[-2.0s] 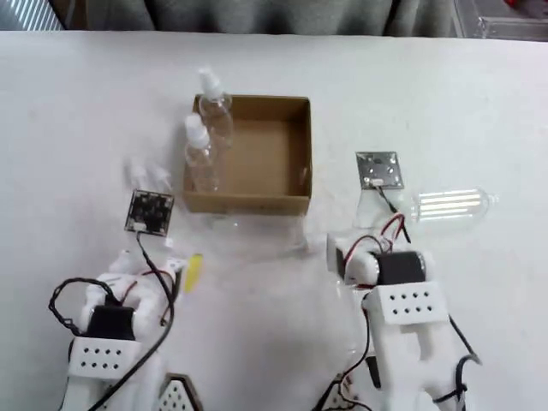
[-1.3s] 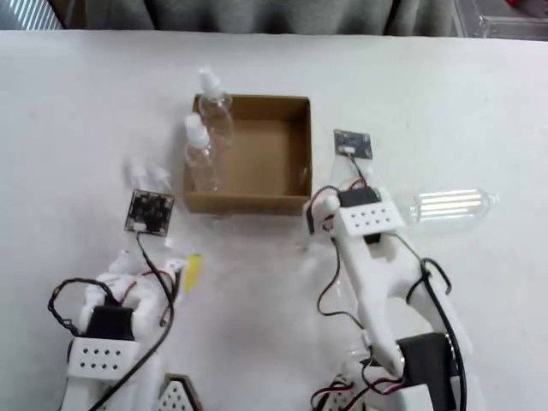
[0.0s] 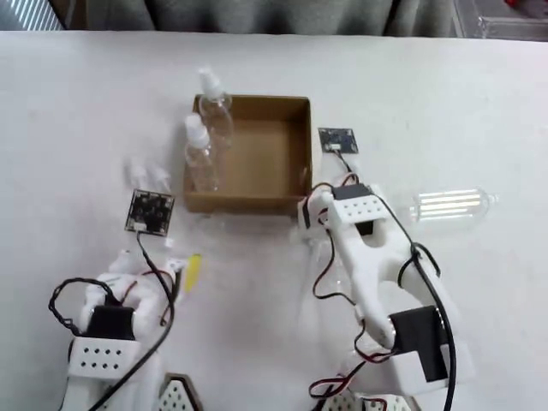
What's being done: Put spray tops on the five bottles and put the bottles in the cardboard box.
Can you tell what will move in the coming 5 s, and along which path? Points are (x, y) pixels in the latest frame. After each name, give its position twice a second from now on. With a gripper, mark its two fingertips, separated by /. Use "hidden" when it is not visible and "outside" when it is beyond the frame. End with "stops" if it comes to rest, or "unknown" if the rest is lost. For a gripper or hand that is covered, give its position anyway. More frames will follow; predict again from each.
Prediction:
clear plastic bottle: (348, 301) (348, 301) (348, 301) (348, 301) (348, 301) (348, 301) (350, 301) (356, 302) (365, 303) stops
white spray top: (312, 251) (316, 257) (315, 259) (315, 261) (315, 262) (314, 263) (315, 262) hidden hidden (418, 252) (423, 252)
right gripper: (307, 242)/(329, 237) (309, 246)/(327, 241) (304, 251)/(324, 244) (303, 254)/(324, 247) (302, 257)/(324, 250) (300, 263)/(322, 254) (299, 265)/(322, 257) (319, 255)/(340, 249) (348, 237)/(370, 237) (409, 242)/(428, 248) (416, 245)/(434, 251)

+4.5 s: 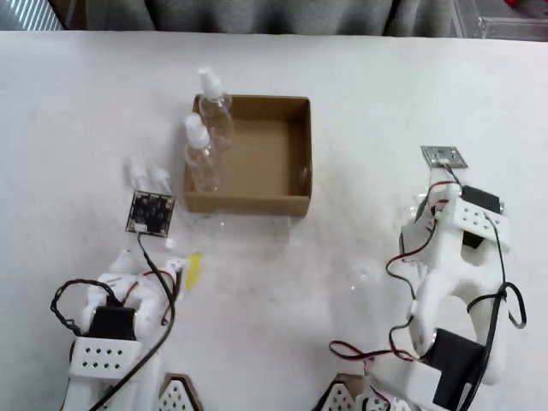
clear plastic bottle: (370, 304) (368, 305) (368, 305) (368, 305) (366, 304) (349, 300) (315, 295) (322, 291) (330, 288) (336, 287) (343, 286)
left gripper: (170, 247)/(201, 253) (170, 247)/(201, 253) (170, 247)/(201, 253) (170, 247)/(201, 253) (170, 247)/(201, 253) (170, 247)/(201, 253) (170, 247)/(201, 253) (170, 247)/(201, 253) (175, 241)/(208, 249) (183, 232)/(219, 243) (190, 224)/(231, 236)
right gripper: (409, 242)/(428, 248) (416, 245)/(434, 251) (397, 288)/(414, 290) (372, 299)/(388, 298) (352, 299)/(366, 297) (326, 288)/(339, 285) (289, 274)/(301, 268) (282, 263)/(294, 257) (305, 261)/(317, 257) (348, 266)/(359, 265) (390, 270)/(402, 273)

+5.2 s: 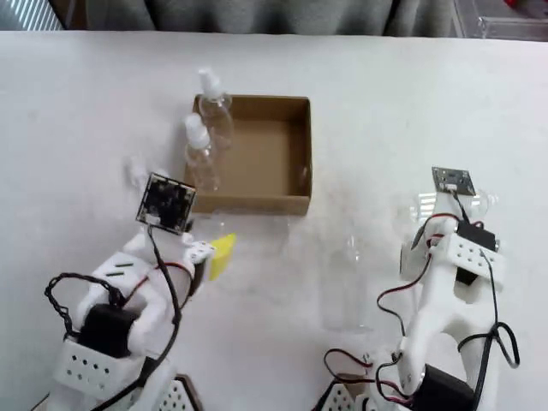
clear plastic bottle: (346, 286) (334, 286) (317, 287) (319, 287) (326, 287) (327, 287) (324, 287) (308, 288) (285, 296) (260, 305) (245, 311)
left gripper: (193, 220)/(235, 234) (224, 231)/(264, 247) (246, 237)/(285, 254) (250, 248)/(289, 254) (266, 253)/(338, 261) (285, 260)/(352, 265) (295, 257)/(350, 261) (296, 256)/(323, 259) (272, 252)/(301, 257) (242, 248)/(280, 255) (226, 253)/(268, 264)
right gripper: (408, 272)/(419, 276) (378, 275)/(390, 276) (346, 277)/(358, 276) (359, 277)/(371, 277) (371, 278)/(383, 279) (373, 278)/(385, 279) (373, 278)/(385, 279) (378, 278)/(390, 280) stops

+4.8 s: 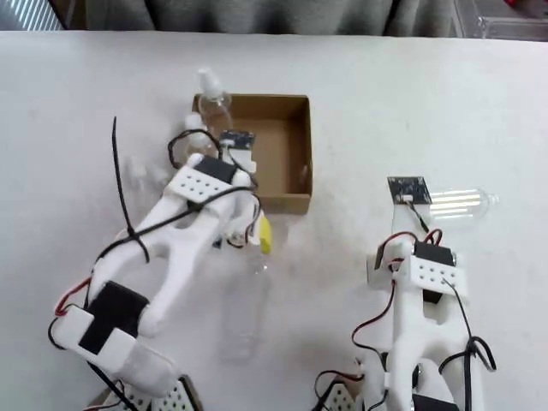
clear plastic bottle: (246, 310) (244, 312) (244, 313) (244, 313) (239, 310) (230, 306) (219, 301) stops
left gripper: (224, 245)/(268, 253) (229, 265)/(269, 280) (239, 274)/(291, 294) (235, 272)/(296, 292) (229, 270)/(286, 287) (227, 267)/(274, 281) (213, 259)/(261, 271) stops
right gripper: (378, 279)/(390, 281) (378, 280)/(390, 282) (378, 280)/(390, 282) (378, 280)/(390, 282) (381, 279)/(393, 281) (388, 278)/(399, 280) (417, 257)/(433, 262) (420, 247)/(442, 255) (424, 238)/(452, 248) (409, 241)/(441, 249) (406, 245)/(429, 251)

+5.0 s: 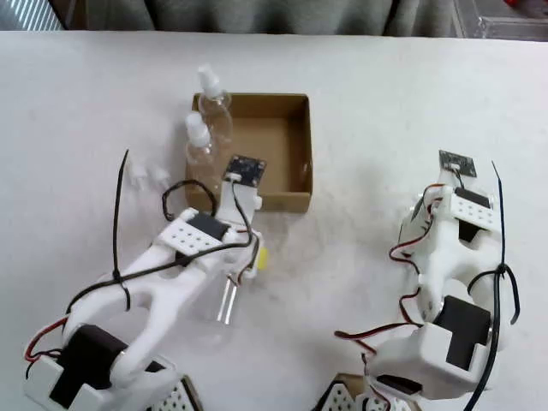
clear plastic bottle: (219, 301) (215, 300) (211, 300) (210, 279) (209, 259) (208, 238) (205, 235) stops
white spray top: (417, 251) (416, 245) (414, 240) (366, 193) (318, 147) (270, 101) (237, 116) (221, 120) (220, 122) (219, 131) (217, 150)
left gripper: (213, 258)/(261, 270) (211, 259)/(259, 271) (208, 261)/(257, 273) (209, 242)/(254, 256) (209, 223)/(252, 239) (210, 205)/(249, 223) (198, 203)/(242, 216) stops
right gripper: (406, 245)/(429, 251) (404, 241)/(427, 246) (402, 236)/(426, 241) (352, 187)/(379, 188) (302, 138)/(332, 135) (252, 89)/(285, 81) (218, 104)/(251, 93) (202, 109)/(234, 97) (200, 111)/(232, 100) (201, 124)/(231, 114) (202, 149)/(233, 136)

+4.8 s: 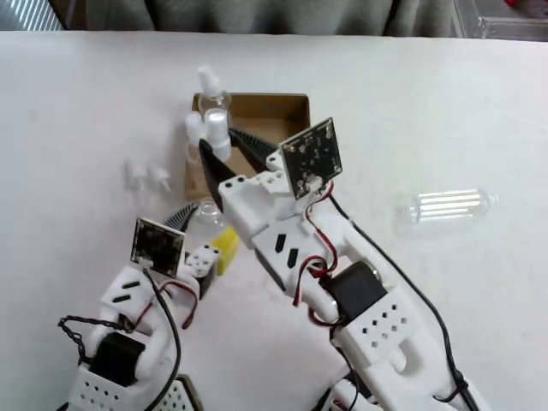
clear plastic bottle: (205, 235) (205, 235) (205, 235) (205, 234) (205, 234) (205, 234) (204, 232) (193, 210) (180, 185) (183, 171) (195, 161)
white spray top: (218, 142) (216, 162) (215, 183) (212, 191) (209, 190) (207, 189) (205, 188) (185, 174) (163, 163) (164, 149) (175, 129)
left gripper: (198, 203)/(241, 216) (198, 203)/(242, 216) (198, 203)/(242, 216) (197, 203)/(242, 216) (196, 202)/(242, 215) (195, 202)/(242, 215) (194, 201)/(242, 213) (172, 181)/(228, 185) (146, 164)/(214, 159) (149, 152)/(216, 145) (165, 136)/(226, 130)
right gripper: (201, 139)/(230, 128) (202, 164)/(237, 147) (203, 189)/(245, 166) (208, 197)/(245, 176) (215, 192)/(239, 179) (222, 188)/(233, 182) (263, 206)/(271, 203) (311, 248)/(320, 244) (329, 264)/(338, 261) stops

